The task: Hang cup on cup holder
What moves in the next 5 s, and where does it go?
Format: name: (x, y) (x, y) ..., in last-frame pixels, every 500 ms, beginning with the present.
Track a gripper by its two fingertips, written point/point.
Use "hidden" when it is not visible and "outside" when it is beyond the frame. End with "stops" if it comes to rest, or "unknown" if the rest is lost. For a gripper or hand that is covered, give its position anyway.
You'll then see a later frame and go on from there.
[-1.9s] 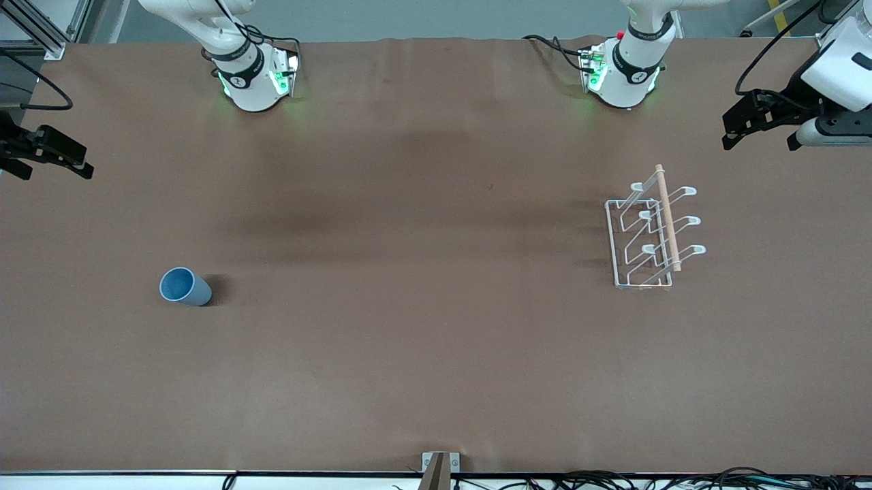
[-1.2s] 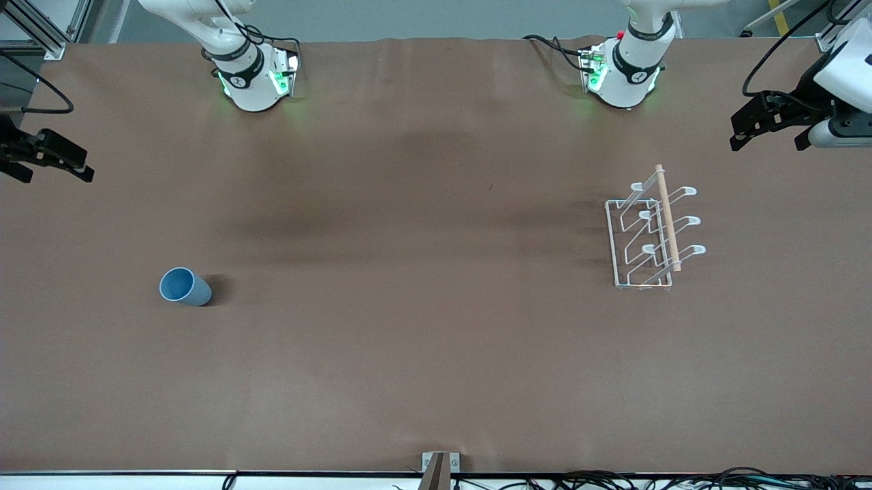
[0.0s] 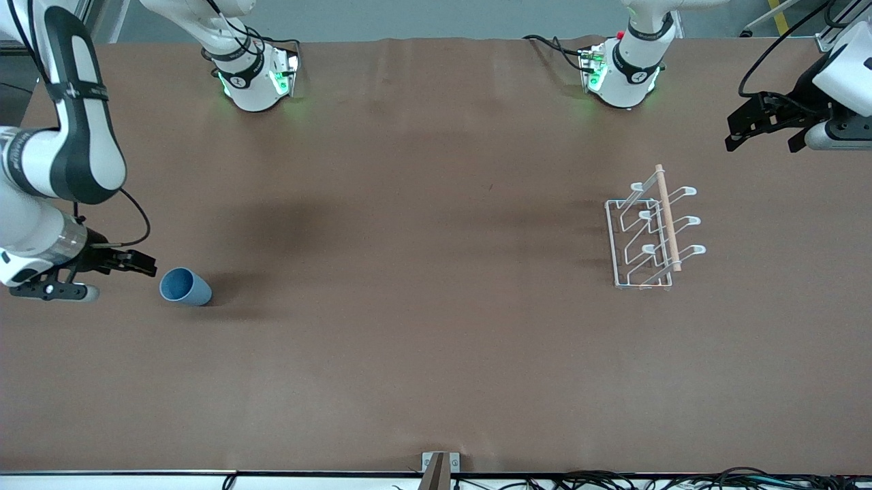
blue cup: (185, 286) (185, 286) (185, 286) (185, 286) (181, 286) (221, 267) (317, 230) (353, 184) (383, 145) (397, 129) (412, 118)
robot's left gripper: (730, 147)/(788, 147) (729, 146)/(787, 147) (728, 145)/(786, 146) (716, 140)/(772, 142) (676, 147)/(727, 154) (641, 161)/(692, 172) (576, 133)/(626, 156) (495, 123)/(530, 164) (459, 103)/(481, 149) (437, 89)/(454, 135) (418, 95)/(435, 141)
robot's right gripper: (109, 270)/(151, 273) (133, 280)/(168, 282) (147, 283)/(176, 285) (164, 284)/(168, 285) (160, 285)/(162, 285) (199, 267)/(201, 267) (295, 234)/(296, 234) (353, 197)/(355, 196) (361, 153)/(362, 151) (376, 145)/(377, 144) (399, 128)/(400, 127)

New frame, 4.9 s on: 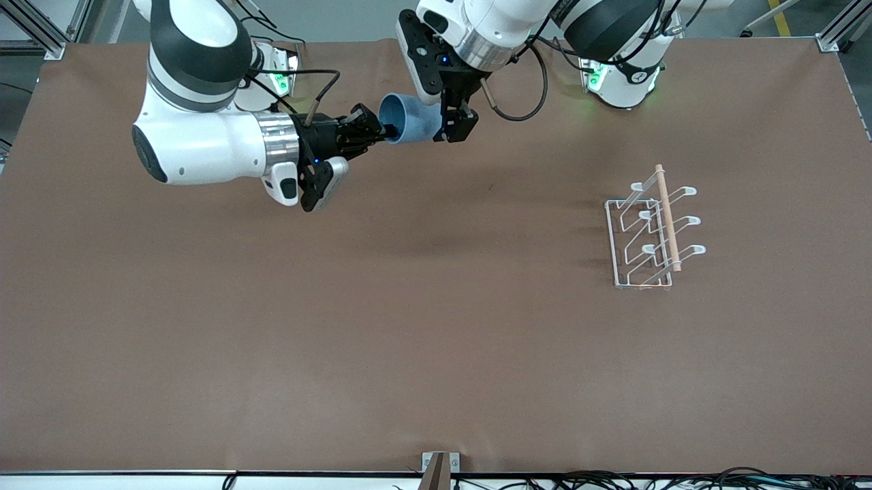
blue cup: (411, 118) (415, 116) (417, 118) (442, 137) (517, 178) (639, 218) (677, 242) (673, 244) (669, 245) (663, 247) (653, 250)
robot's left gripper: (421, 92)/(437, 138) (413, 102)/(429, 147) (414, 108)/(426, 145) (438, 123)/(451, 159) (508, 160)/(526, 192) (627, 206)/(646, 237) (676, 230)/(688, 263) (680, 225)/(688, 259) (674, 230)/(681, 262) (676, 231)/(681, 264) (667, 232)/(673, 270)
robot's right gripper: (394, 132)/(395, 131) (402, 127)/(404, 126) (403, 130)/(404, 129) (405, 133)/(411, 124) (332, 183)/(355, 160) (221, 223)/(253, 212) (117, 219)/(161, 210) (42, 200)/(99, 190) (24, 179)/(83, 180) (24, 160)/(83, 162) (24, 159)/(80, 163)

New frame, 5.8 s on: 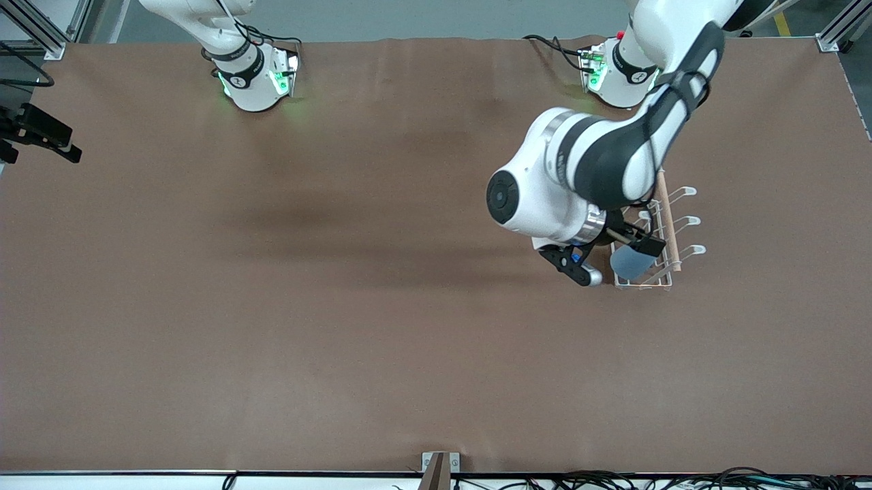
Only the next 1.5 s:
robot's left gripper: (625, 223)/(662, 245) (642, 236)/(701, 238) (722, 199)/(784, 196) (747, 129)/(808, 130)

